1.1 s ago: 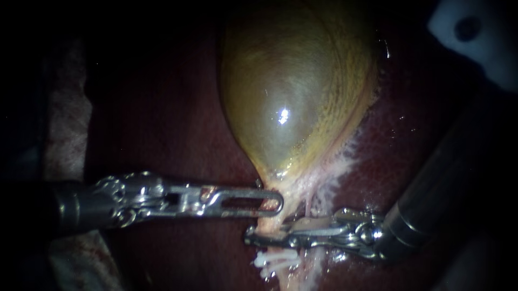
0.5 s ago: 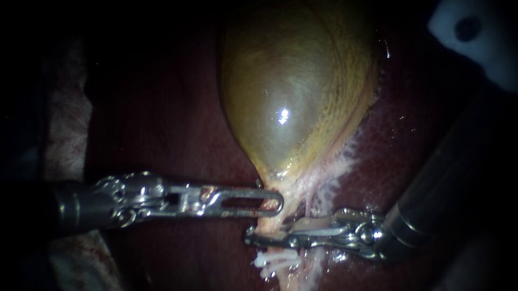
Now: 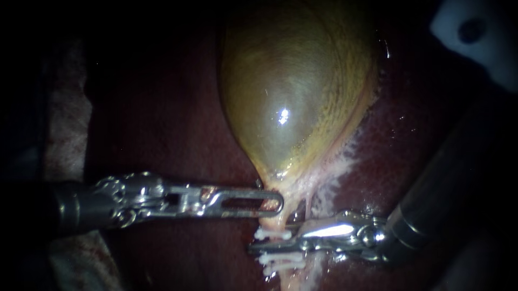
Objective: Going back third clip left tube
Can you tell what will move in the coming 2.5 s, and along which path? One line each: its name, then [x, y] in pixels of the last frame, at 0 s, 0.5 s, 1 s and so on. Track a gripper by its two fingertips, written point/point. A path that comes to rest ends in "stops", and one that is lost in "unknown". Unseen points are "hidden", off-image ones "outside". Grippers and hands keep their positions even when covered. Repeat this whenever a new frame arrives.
right gripper: [248, 249]/[261, 226] [258, 255]/[276, 226] [279, 249]/[293, 220] [315, 239]/[322, 205] [334, 234]/[342, 195] [352, 228]/[362, 185]

